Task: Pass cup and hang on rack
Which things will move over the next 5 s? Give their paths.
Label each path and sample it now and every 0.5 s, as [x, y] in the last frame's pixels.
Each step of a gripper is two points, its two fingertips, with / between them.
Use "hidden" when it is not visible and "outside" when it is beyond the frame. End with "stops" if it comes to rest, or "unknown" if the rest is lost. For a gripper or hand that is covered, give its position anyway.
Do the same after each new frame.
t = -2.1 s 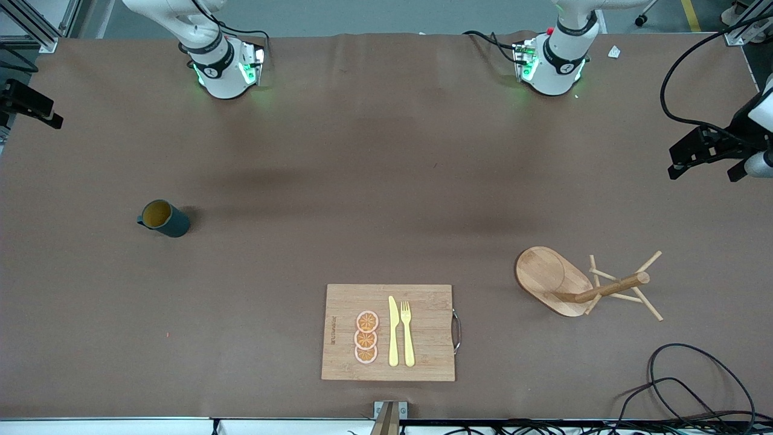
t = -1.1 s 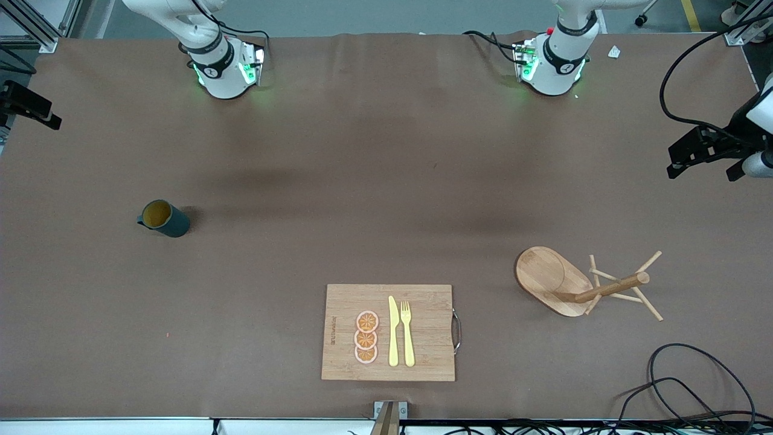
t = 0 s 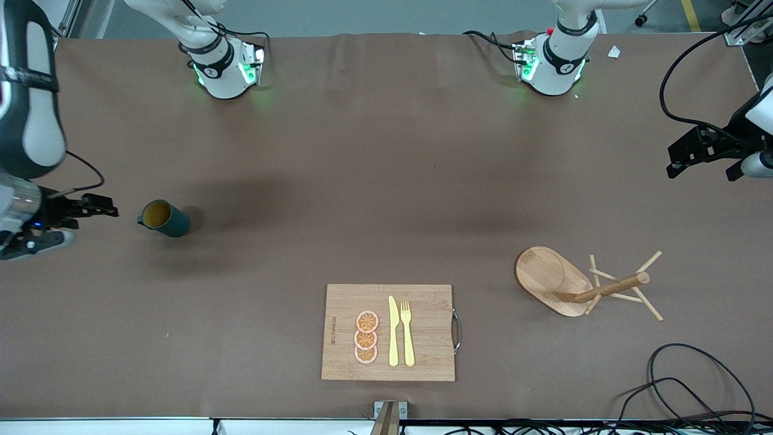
dark teal mug: [164, 219] [164, 219] [164, 219] [178, 215] [200, 208] [271, 197] [347, 190] [384, 202] [401, 209] stops
robot's right gripper: [77, 224]/[114, 212] [119, 227]/[149, 210] [132, 227]/[157, 212] [152, 221]/[154, 219] [170, 213]/[172, 213] [259, 195]/[261, 194] [332, 187]/[334, 187] [371, 198]/[373, 198] [388, 205]/[389, 205] [390, 203]/[392, 203] [383, 201]/[398, 206]

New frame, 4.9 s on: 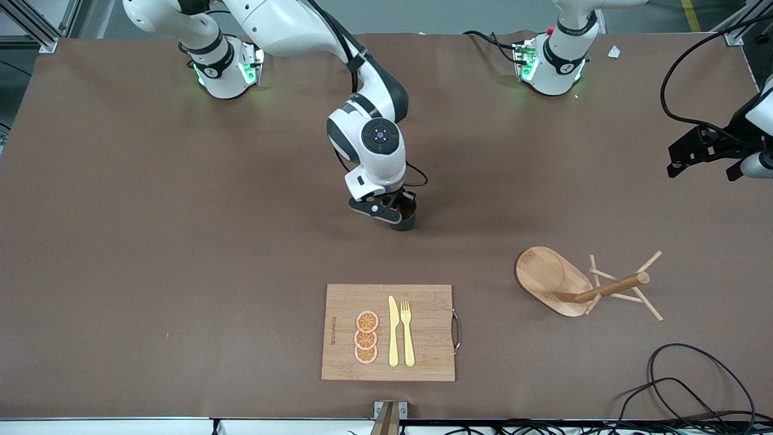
robot's left gripper: [672, 174]/[727, 177] [667, 174]/[720, 177] [653, 176]/[703, 174] [568, 172]/[615, 160] [502, 178]/[543, 156] [442, 182]/[475, 156] [400, 183]/[428, 158] [379, 196]/[403, 175] [377, 206]/[401, 187] [381, 211]/[402, 194] [389, 208]/[397, 202]
robot's right gripper: [386, 202]/[394, 205] [369, 193]/[400, 201] [275, 205]/[315, 203] [153, 211]/[195, 205] [74, 201]/[116, 197] [48, 195]/[95, 191] [31, 187]/[80, 185] [23, 185]/[71, 184] [20, 186]/[69, 184] [28, 171]/[76, 171] [22, 145]/[71, 146]

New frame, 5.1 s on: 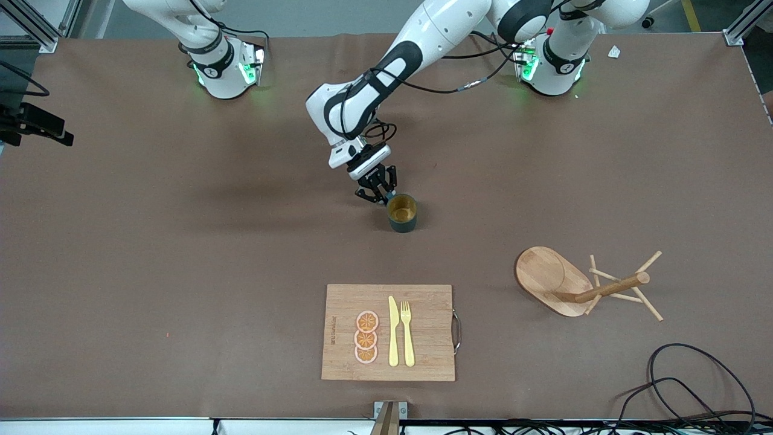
dark teal mug: [402, 213] [406, 220] [408, 223] [423, 233] [439, 244] [455, 254] [488, 272] [532, 271] [559, 265] [573, 262] [587, 260]
robot's left gripper: [390, 208]/[396, 203] [391, 215]/[396, 210] [389, 216]/[394, 210] [385, 221]/[389, 215] [397, 230]/[401, 222] [441, 239]/[444, 230] [480, 259]/[482, 250] [533, 259]/[534, 251] [562, 251]/[562, 245] [575, 247]/[575, 242] [597, 243]/[596, 238]
robot's right gripper: [21, 140]/[70, 140] [17, 130]/[68, 129] [17, 124]/[68, 124] stops

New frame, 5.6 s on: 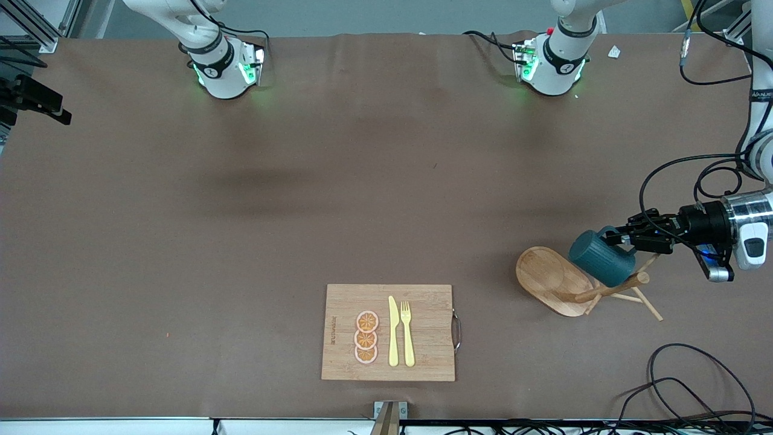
dark teal mug: [601, 257] [594, 266] [588, 275] stops
robot's left gripper: [608, 241]/[607, 235] [609, 245]/[606, 234] [620, 251]/[612, 229] [626, 252]/[618, 230] [635, 247]/[628, 225] [646, 228]/[652, 210] [641, 201]/[670, 189] [653, 174]/[697, 168] [668, 166]/[716, 163] [658, 159]/[711, 158] [665, 159]/[719, 158]

